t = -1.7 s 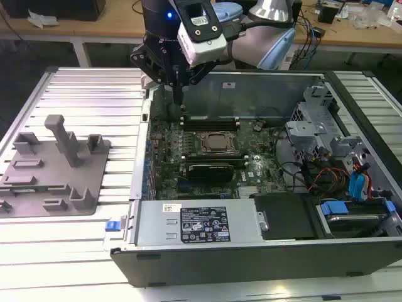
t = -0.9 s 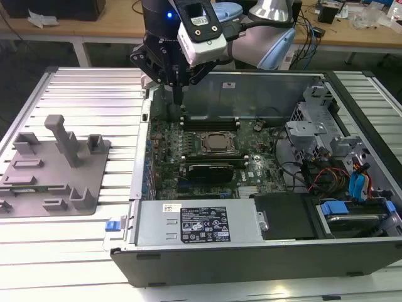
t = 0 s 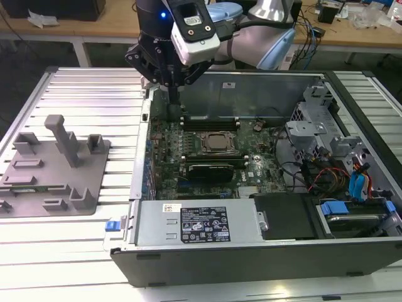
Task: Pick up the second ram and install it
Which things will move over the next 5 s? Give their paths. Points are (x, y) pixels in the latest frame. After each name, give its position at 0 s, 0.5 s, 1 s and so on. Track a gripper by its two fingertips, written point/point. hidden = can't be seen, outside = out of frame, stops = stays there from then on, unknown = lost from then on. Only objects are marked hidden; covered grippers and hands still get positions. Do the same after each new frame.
gripper: (174, 110)/(174, 110) (168, 110)/(168, 110) (160, 110)/(160, 110) (151, 110)/(151, 110) (143, 110)/(143, 110) (132, 110)/(132, 110) (119, 110)/(119, 110) (111, 110)/(111, 110) (102, 110)/(102, 110) (94, 110)/(94, 110) (81, 110)/(81, 110)

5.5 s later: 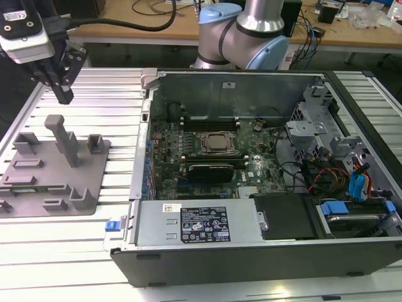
gripper: (71, 110)/(71, 110) (63, 110)/(63, 110) (54, 110)/(54, 110) (42, 111)/(42, 111) (33, 113)/(33, 113) (27, 113)/(27, 113) (16, 114)/(16, 114) (11, 119)/(11, 119) (10, 127)/(10, 127) (10, 138)/(10, 138) (12, 146)/(12, 146)

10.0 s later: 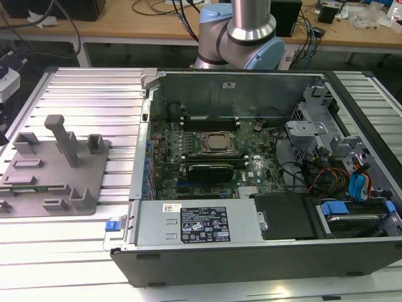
gripper: (5, 150)/(5, 150) (5, 150)/(5, 150) (4, 151)/(4, 151) (4, 152)/(4, 152) (5, 155)/(5, 155) (6, 157)/(6, 157) (8, 160)/(8, 160) (11, 164)/(11, 164) (13, 168)/(13, 168) (15, 172)/(15, 172) (20, 176)/(20, 176)

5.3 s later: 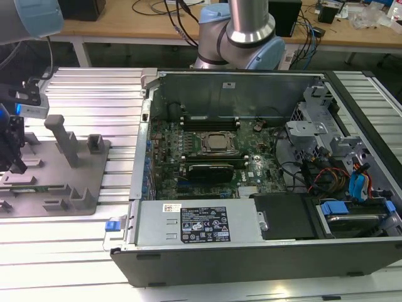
gripper: (20, 178)/(20, 178) (21, 181)/(21, 181) (21, 184)/(21, 184) (21, 187)/(21, 187) (22, 188)/(22, 188) (23, 187)/(22, 190) (24, 185)/(21, 193) (26, 188)/(24, 196) stops

